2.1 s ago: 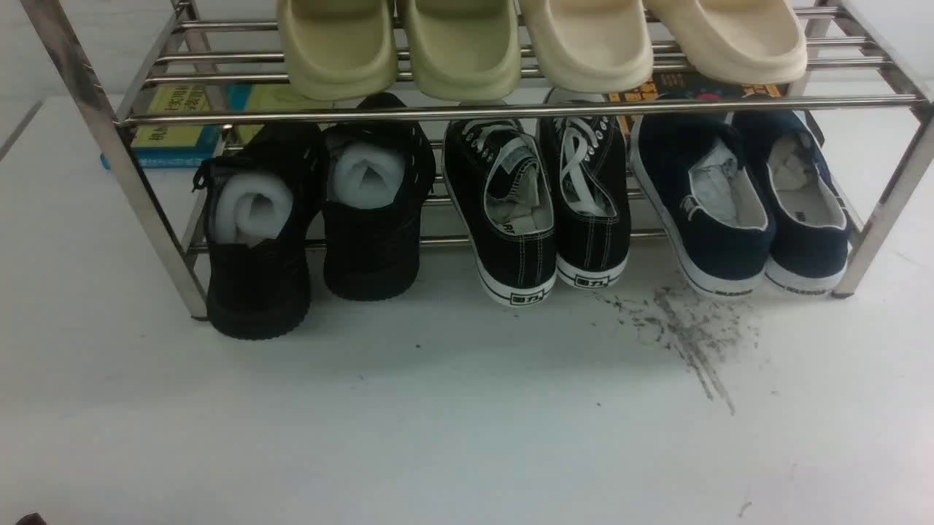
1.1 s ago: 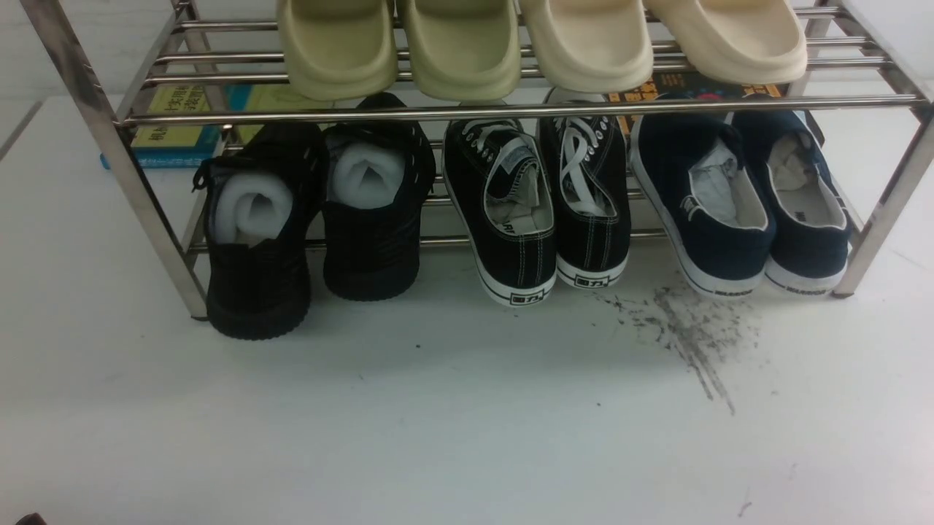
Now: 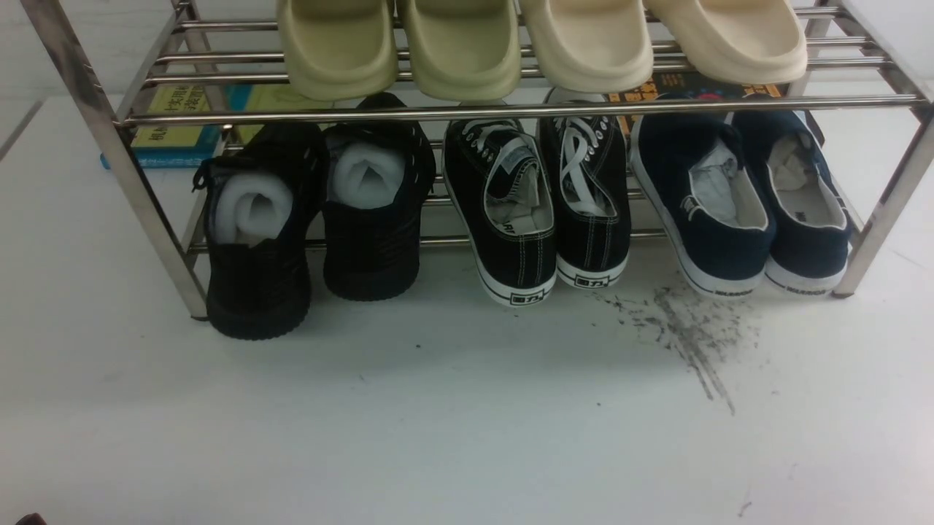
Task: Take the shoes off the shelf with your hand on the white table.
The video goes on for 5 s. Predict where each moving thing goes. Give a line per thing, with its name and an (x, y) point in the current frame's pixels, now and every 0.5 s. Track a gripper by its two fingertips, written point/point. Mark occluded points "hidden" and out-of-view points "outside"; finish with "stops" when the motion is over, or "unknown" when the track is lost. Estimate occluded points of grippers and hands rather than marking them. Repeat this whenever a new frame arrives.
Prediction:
navy slip-on shoe: (703, 198) (703, 198) (703, 198) (703, 198) (703, 198) (703, 198) (703, 198) (703, 198) (712, 197) (736, 198) (787, 206)
robot's right gripper: outside outside outside (791, 368)/(793, 368) (699, 310)/(703, 308) (706, 212)/(724, 208) (676, 222)/(715, 210) (665, 237)/(699, 224) (687, 229)/(692, 228) (712, 211)/(718, 210) (764, 206)/(770, 204)

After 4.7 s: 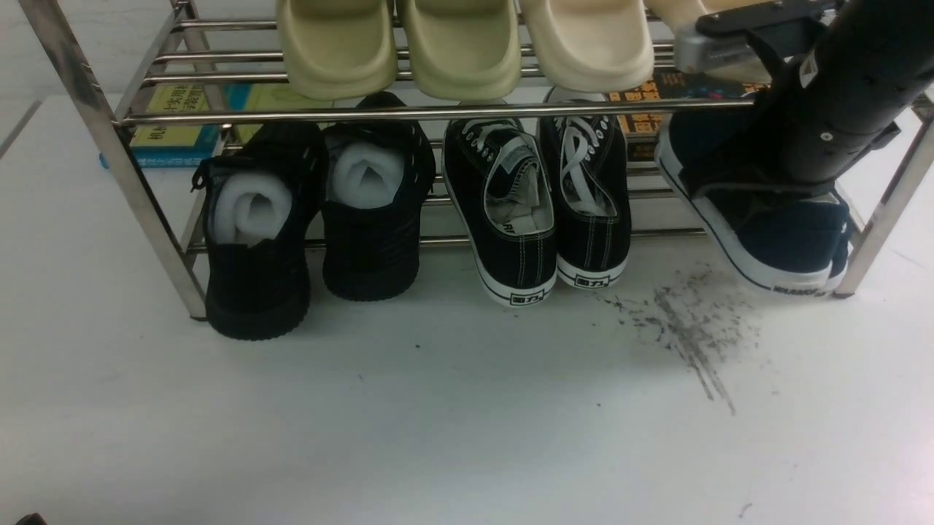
navy slip-on shoe: (750, 200) (811, 210) (836, 217) (803, 426) (669, 444) (549, 443) (522, 423) stops
robot's right gripper: (732, 213)/(737, 211) (791, 209)/(798, 207) (829, 187)/(836, 186) (813, 427)/(819, 425) outside (523, 499)/(530, 495) (460, 507)/(468, 504) (454, 517)/(463, 513) (441, 519)/(480, 504) (487, 409)/(540, 380) (827, 223)/(833, 221)

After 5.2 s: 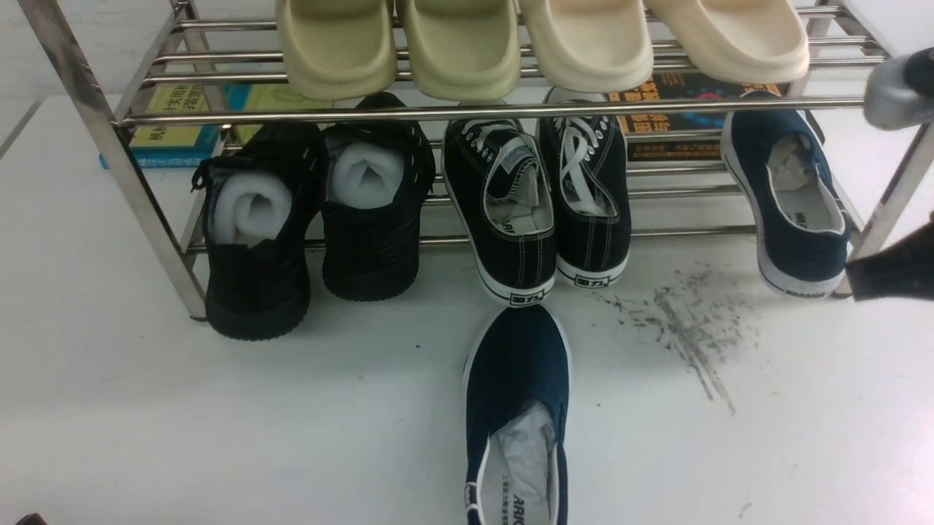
navy slip-on shoe: (787, 195) (787, 195) (787, 195) (787, 195) (794, 198) (852, 214) (798, 359) (664, 435) (667, 424) (661, 413) (657, 407)
black canvas sneaker with white laces: (585, 191) (585, 191) (585, 191) (585, 191) (585, 191) (585, 191) (585, 191) (585, 191) (586, 189) (590, 181) (600, 173)
robot's right gripper: (920, 263)/(920, 263) (802, 269)/(810, 269) (759, 228)/(812, 217) (734, 239)/(777, 225) (765, 238)/(770, 237) (817, 240)/(822, 240) (779, 402)/(784, 401) (653, 524)/(658, 522) (659, 498)/(664, 496) (639, 483)/(644, 481) (632, 472)/(639, 471)

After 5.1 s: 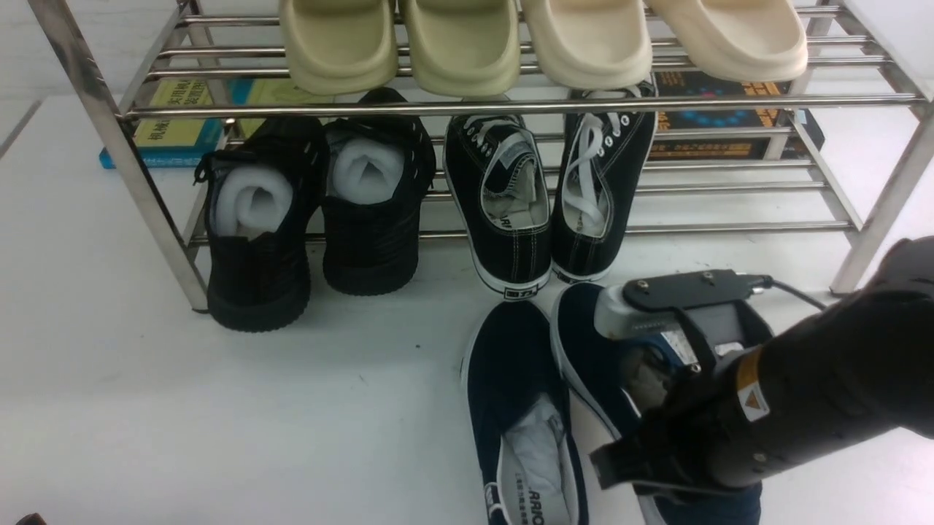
navy slip-on shoe: (657, 407) (719, 406) (697, 409) (661, 429) (643, 425) (640, 418) stops
robot's right gripper: (635, 472)/(642, 470) (707, 484)/(715, 482) (660, 469)/(669, 467) (625, 490)/(634, 488) (600, 480)/(611, 478) (582, 478)/(617, 472) (618, 444)/(672, 424) outside outside (892, 464)/(893, 463) (892, 465)/(894, 463)

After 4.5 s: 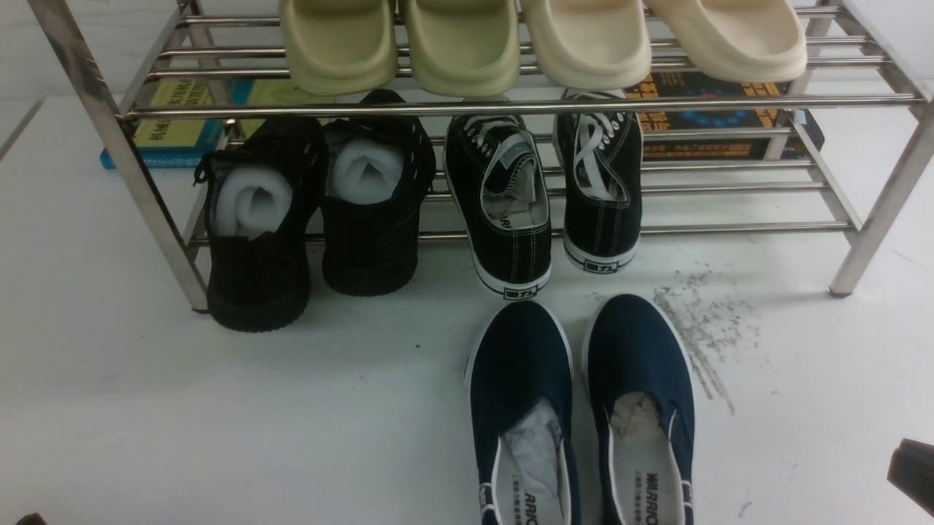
robot's right gripper: (892, 464)/(893, 463) (892, 465)/(894, 463) (895, 473)/(897, 470) outside outside outside outside stops

